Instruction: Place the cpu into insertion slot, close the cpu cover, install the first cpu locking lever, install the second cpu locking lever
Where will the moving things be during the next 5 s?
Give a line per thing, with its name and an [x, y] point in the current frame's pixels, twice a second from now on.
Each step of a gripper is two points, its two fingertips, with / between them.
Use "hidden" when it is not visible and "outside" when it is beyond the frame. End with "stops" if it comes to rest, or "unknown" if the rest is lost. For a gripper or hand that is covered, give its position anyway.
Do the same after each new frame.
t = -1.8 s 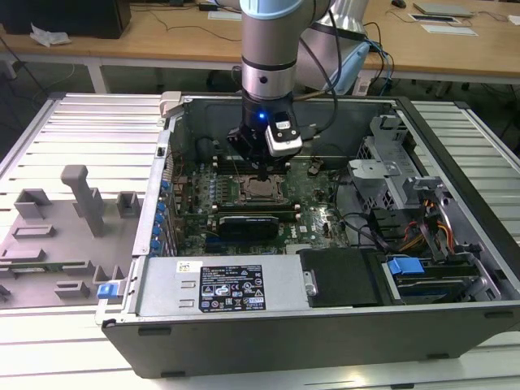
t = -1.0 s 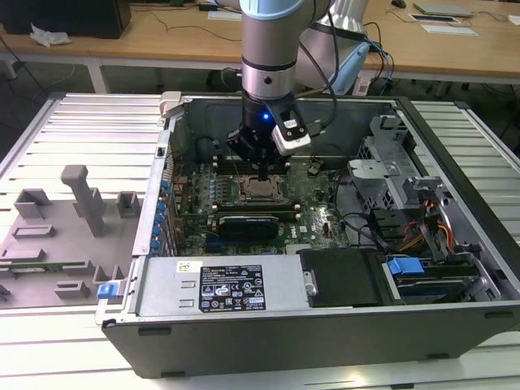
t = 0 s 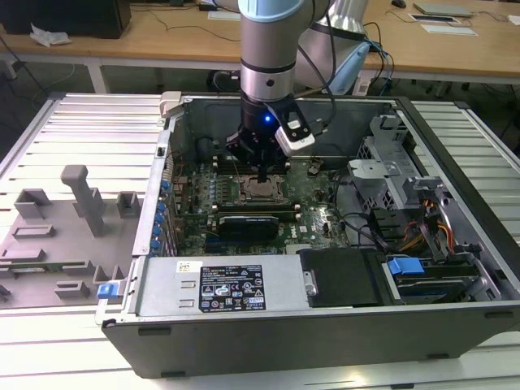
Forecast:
gripper: [262, 180]/[262, 180] [262, 178]/[262, 178] [262, 178]/[262, 178] [262, 178]/[262, 178] [262, 178]/[262, 178] [263, 176]/[262, 176] [263, 175]/[262, 175] [259, 175]/[259, 175] [254, 175]/[254, 175] [250, 175]/[250, 175] [244, 175]/[243, 175]

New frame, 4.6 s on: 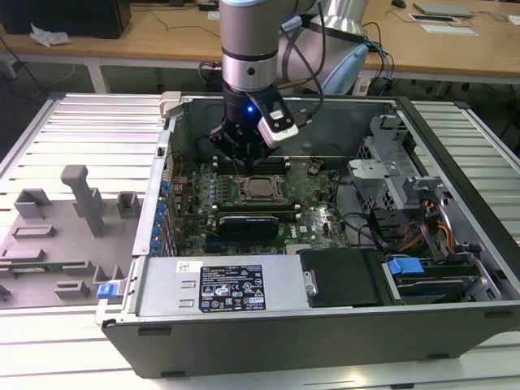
metal cpu locking lever: [236, 167] [236, 167] [236, 167] [236, 167] [236, 167] [236, 167] [236, 167] [236, 166] [237, 166] [241, 166] [250, 167]
gripper: [249, 175]/[249, 175] [241, 174]/[241, 174] [236, 173]/[236, 173] [237, 167]/[236, 167] [229, 165]/[228, 165] [224, 161]/[224, 161] [222, 155]/[222, 155] [223, 152]/[223, 152] [225, 154]/[225, 154] [232, 155]/[232, 155] [243, 156]/[243, 156]

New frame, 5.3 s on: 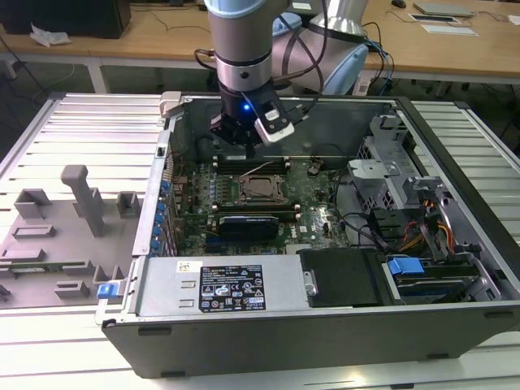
gripper: [249, 156]/[248, 156] [254, 156]/[254, 156] [259, 155]/[259, 156] [261, 156]/[261, 156] [261, 159]/[261, 159] [261, 163]/[261, 163] stops

